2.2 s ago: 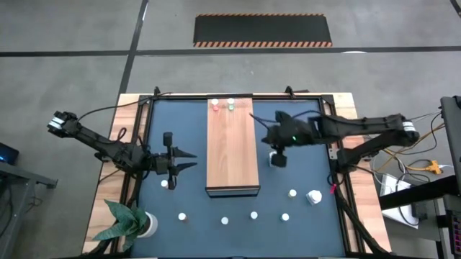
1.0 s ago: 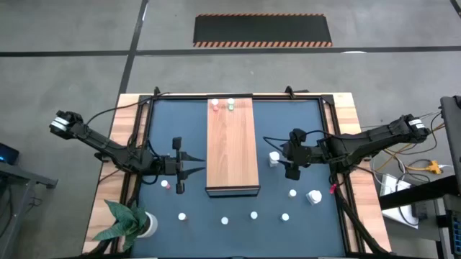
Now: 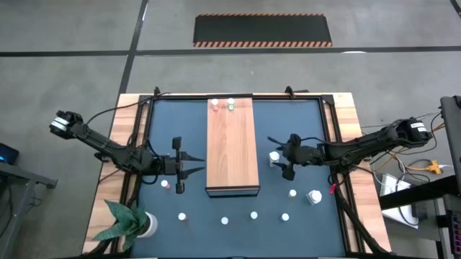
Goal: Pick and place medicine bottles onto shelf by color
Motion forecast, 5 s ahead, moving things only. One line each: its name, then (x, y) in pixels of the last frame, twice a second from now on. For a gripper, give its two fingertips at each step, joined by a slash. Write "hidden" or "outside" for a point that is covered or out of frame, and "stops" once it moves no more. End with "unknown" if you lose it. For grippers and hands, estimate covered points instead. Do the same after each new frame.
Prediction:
large white medicine bottle: (274, 159) (272, 158) (271, 158) (270, 158) (269, 158) (269, 158) (269, 158) (269, 158) (269, 158) (271, 153) (266, 144)
robot's right gripper: (272, 162)/(275, 150) (273, 161)/(274, 153) (271, 160)/(272, 153) (270, 158)/(271, 153) (269, 159)/(271, 147) (270, 159)/(273, 147) (270, 159)/(273, 148) (269, 159)/(272, 148) (265, 160)/(267, 151) (264, 157)/(267, 150) (267, 139)/(271, 132)

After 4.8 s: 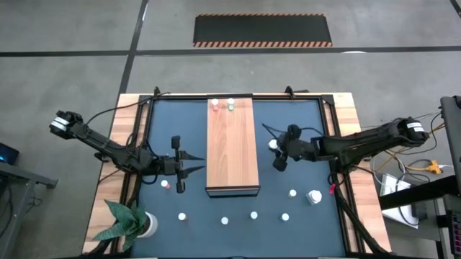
large white medicine bottle: (274, 147) (255, 140) (235, 132) (226, 128) (227, 122) (233, 114) (234, 113) (234, 114) (233, 115) (232, 117) (230, 119)
robot's left gripper: (205, 159)/(205, 165) (202, 150)/(204, 155) stops
robot's right gripper: (269, 147)/(272, 140) (253, 133)/(258, 127) (227, 128)/(233, 122) (223, 126)/(230, 120) (223, 126)/(234, 118) (229, 124)/(237, 113) (242, 113)/(244, 100) (242, 111)/(241, 99) (242, 110)/(242, 98) (242, 117)/(242, 106) (242, 125)/(242, 113)

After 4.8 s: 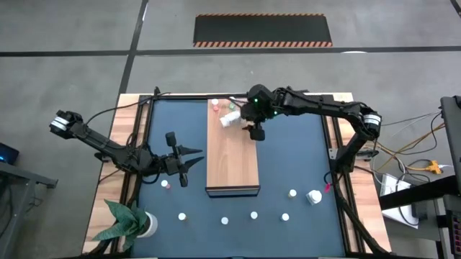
large white medicine bottle: (230, 119) (230, 119) (230, 118) (230, 116) (229, 115) (227, 117) (231, 159) (239, 174) (242, 176) stops
robot's left gripper: (202, 151)/(204, 156) (202, 151)/(204, 156) (202, 151)/(204, 156) (203, 152)/(204, 156) (203, 152)/(204, 157) (203, 152)/(204, 157) (203, 154)/(204, 159) (216, 173)/(216, 186) (239, 176)/(237, 193) (243, 168)/(241, 184) (242, 174)/(239, 190)
robot's right gripper: (242, 129)/(241, 118) (237, 123)/(239, 110) (228, 123)/(236, 114) (227, 122)/(236, 114) (227, 123)/(236, 116) (228, 125)/(234, 120) (237, 162)/(237, 154) (249, 179)/(243, 173) stops

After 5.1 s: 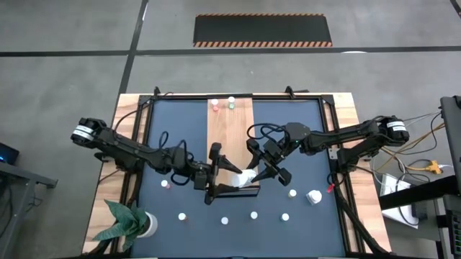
large white medicine bottle: (243, 178) (243, 177) (240, 167) (229, 148) (221, 140) (219, 138) (219, 139) (219, 139) (219, 139) (215, 138) (214, 138)
robot's left gripper: (241, 173)/(239, 189) (241, 176)/(239, 186) (242, 162)/(242, 172) (226, 129)/(231, 137) (217, 127)/(222, 135) (218, 128)/(223, 138) (217, 127)/(222, 139) (209, 126)/(213, 140) (201, 124)/(207, 137) (196, 123)/(202, 136) (197, 123)/(202, 136)
robot's right gripper: (251, 180)/(245, 174) (250, 180)/(244, 173) (249, 171)/(242, 158) (252, 146)/(253, 134) (248, 149)/(250, 137) (248, 149)/(249, 138) (247, 149)/(249, 138) (237, 144)/(238, 138) (229, 140)/(229, 140) (223, 140)/(223, 140) (221, 137)/(221, 137)

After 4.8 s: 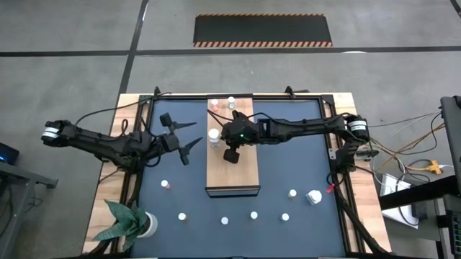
robot's right gripper: (221, 138)/(221, 138) (221, 136)/(221, 136) (235, 147)/(235, 147) (268, 172)/(268, 172) (288, 188)/(292, 185) (290, 196)/(298, 186) (291, 196)/(298, 187) (293, 194)/(296, 190) (296, 188)/(299, 183) (277, 154)/(280, 150) (260, 138)/(263, 134)

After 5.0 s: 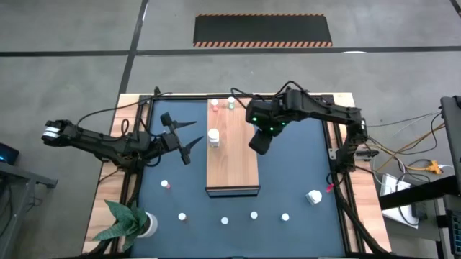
robot's right gripper: (260, 138)/(263, 134) (255, 132)/(257, 128) (251, 130)/(254, 126) (242, 130)/(245, 126) (242, 132)/(244, 128) (240, 133)/(243, 126) (241, 131)/(245, 124) (252, 136)/(253, 133) (245, 134)/(245, 134) (240, 132)/(240, 132) (233, 128)/(233, 128)

